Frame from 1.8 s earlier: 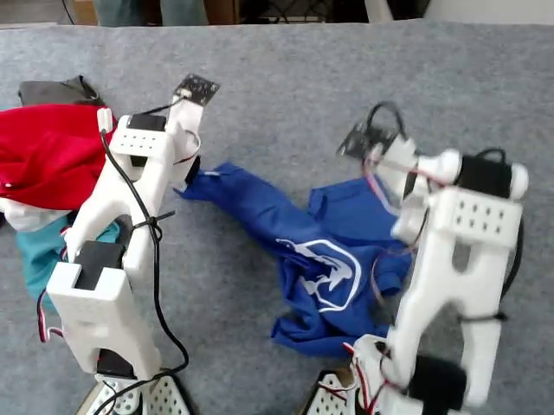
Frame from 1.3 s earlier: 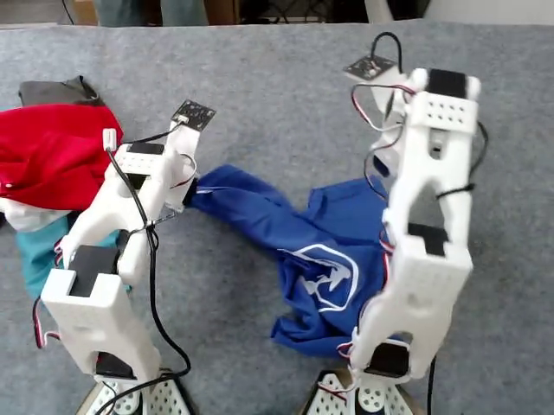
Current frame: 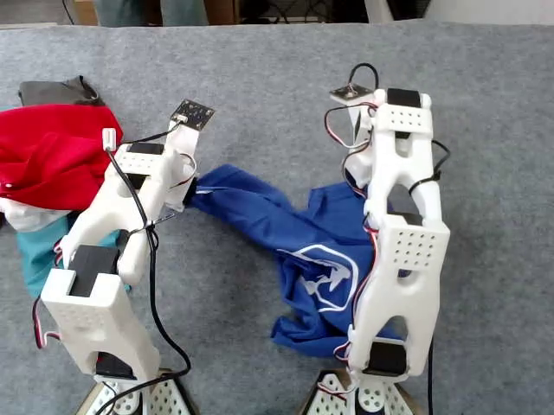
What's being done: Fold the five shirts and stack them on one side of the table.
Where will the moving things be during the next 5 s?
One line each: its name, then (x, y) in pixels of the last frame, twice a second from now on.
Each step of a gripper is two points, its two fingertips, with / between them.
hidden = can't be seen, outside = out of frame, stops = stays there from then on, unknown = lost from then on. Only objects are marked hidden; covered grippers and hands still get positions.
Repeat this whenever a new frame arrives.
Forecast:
blue T-shirt: (319, 249) (319, 249) (319, 249) (318, 236) (313, 192) (316, 159) (327, 177) (328, 203) (317, 184) (306, 165) (309, 186)
left gripper: (192, 195)/(186, 200) (192, 195)/(186, 200) (192, 195)/(186, 200) (185, 179)/(179, 183) (159, 118)/(151, 119) (105, 90)/(94, 89) (58, 125)/(46, 122) (78, 151)/(67, 148) (123, 134)/(114, 132) (169, 116)/(162, 116) (194, 184)/(187, 186)
right gripper: (360, 194)/(378, 177) (361, 190)/(380, 174) (361, 190)/(372, 180) (380, 170)/(386, 165) (422, 94)/(430, 91) (490, 37)/(500, 37) (545, 56)/(552, 58) (525, 92)/(529, 95) (471, 76)/(477, 77) (418, 59)/(425, 59) (416, 117)/(423, 115)

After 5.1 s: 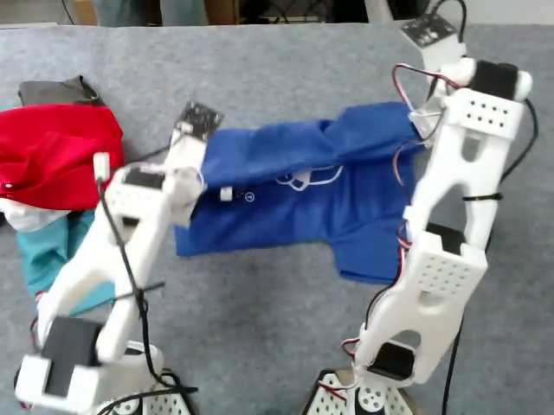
blue T-shirt: (310, 190) (310, 194) (309, 197) (308, 199) stops
left gripper: (197, 195)/(190, 197) (196, 216)/(189, 218) (194, 224)/(187, 225) (195, 233)/(189, 236) (198, 242)/(191, 245) (196, 246)/(189, 248) (186, 243)/(175, 245) (168, 236)/(144, 235) (164, 226)/(142, 225) stops
right gripper: (417, 126)/(424, 124) (422, 152)/(429, 150) (409, 194)/(416, 191) (410, 230)/(417, 227) (415, 246)/(422, 243) (416, 253)/(423, 250) (421, 251)/(432, 248) (430, 234)/(450, 232) (388, 232)/(409, 226) (376, 251)/(396, 243) (390, 251)/(410, 246)

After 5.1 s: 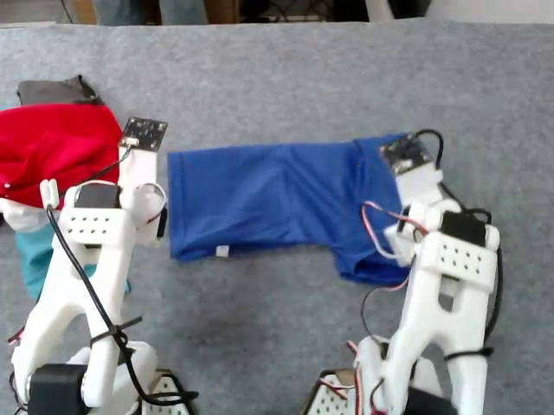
left gripper: (163, 227)/(142, 227) (163, 227)/(142, 227) (163, 225)/(142, 224) (163, 225)/(142, 224) (160, 225)/(140, 224) (158, 217)/(138, 216) (164, 197)/(144, 198) (186, 165)/(165, 166) (174, 174)/(167, 175) (181, 195)/(172, 196) (187, 217)/(178, 218)
right gripper: (394, 247)/(414, 243) (394, 259)/(414, 253) (395, 273)/(411, 270) (394, 253)/(409, 250) (385, 253)/(400, 250) (399, 235)/(414, 231) (416, 187)/(435, 185) (398, 148)/(417, 145) (408, 155)/(416, 155) (413, 168)/(421, 166) (418, 180)/(426, 178)

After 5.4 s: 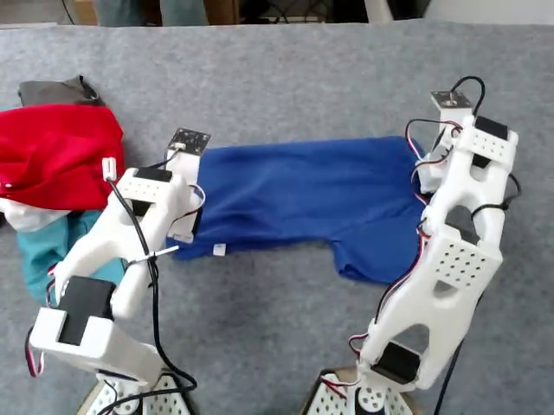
blue T-shirt: (308, 204) (308, 204) (308, 204) (308, 204) (308, 204) (308, 204) (308, 204) (308, 203) (304, 198) (301, 194) (299, 192)
left gripper: (192, 234)/(182, 235) (203, 244)/(193, 243) (205, 261)/(195, 259) (203, 261)/(192, 259) (189, 267)/(179, 266) (182, 266)/(172, 265) (182, 252)/(172, 252) (182, 246)/(172, 246) stops
right gripper: (422, 189)/(430, 188) (438, 189)/(446, 188) (428, 218)/(435, 216) (448, 224)/(456, 222) (430, 235)/(439, 229) (395, 254)/(408, 242) (378, 274)/(393, 261) (375, 279)/(384, 271) (383, 251)/(390, 245) (384, 230)/(390, 224) (380, 212)/(386, 206)

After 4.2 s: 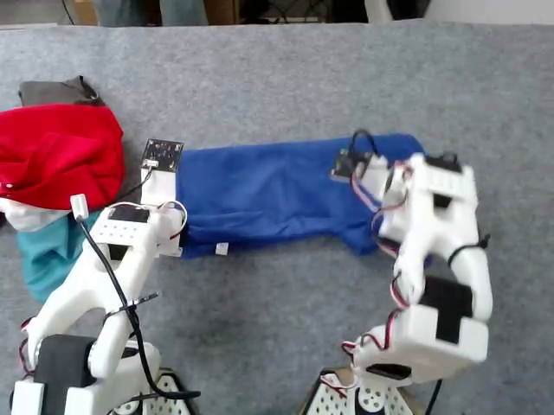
blue T-shirt: (303, 195) (300, 193) (298, 191) (295, 189) stops
left gripper: (182, 246)/(172, 246) (182, 246)/(172, 246) (182, 246)/(172, 246) (182, 246)/(172, 246) (182, 246)/(172, 246) (182, 246)/(172, 246) (182, 246)/(172, 246) (182, 246)/(172, 246) (173, 187)/(143, 187) (182, 200)/(142, 205) (188, 211)/(145, 220)
right gripper: (386, 240)/(392, 234) (382, 223)/(388, 216) (378, 205)/(384, 199) (374, 188)/(380, 181) (360, 181)/(370, 170) (346, 173)/(360, 160) (377, 145)/(391, 133) (390, 155)/(403, 144) (425, 120)/(442, 116) (444, 114)/(460, 112) (448, 112)/(464, 111)

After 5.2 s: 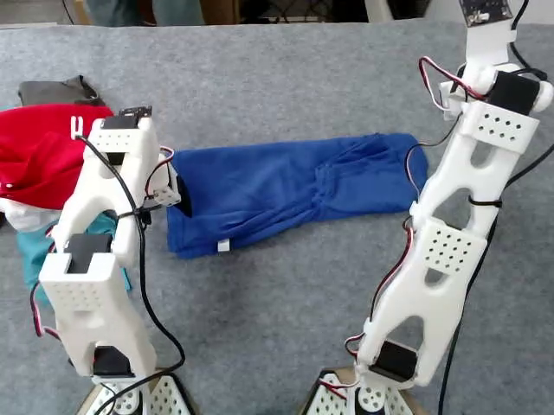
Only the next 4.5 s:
blue T-shirt: (293, 189) (291, 189) (284, 186) (308, 184) (331, 181) (339, 176) (348, 170) (348, 176) (350, 177) (353, 178)
left gripper: (190, 215)/(146, 225) (183, 214)/(172, 217) (182, 193)/(173, 195) (244, 181)/(235, 181) (310, 182)/(301, 179) (352, 186)/(344, 183) (394, 190)/(386, 187) (395, 189)/(372, 177) (314, 167)/(294, 165) (234, 145)/(216, 153)
right gripper: (448, 112)/(464, 111) (448, 112)/(464, 111) (493, 110)/(508, 109) outside outside outside outside outside outside (329, 155)/(344, 143)

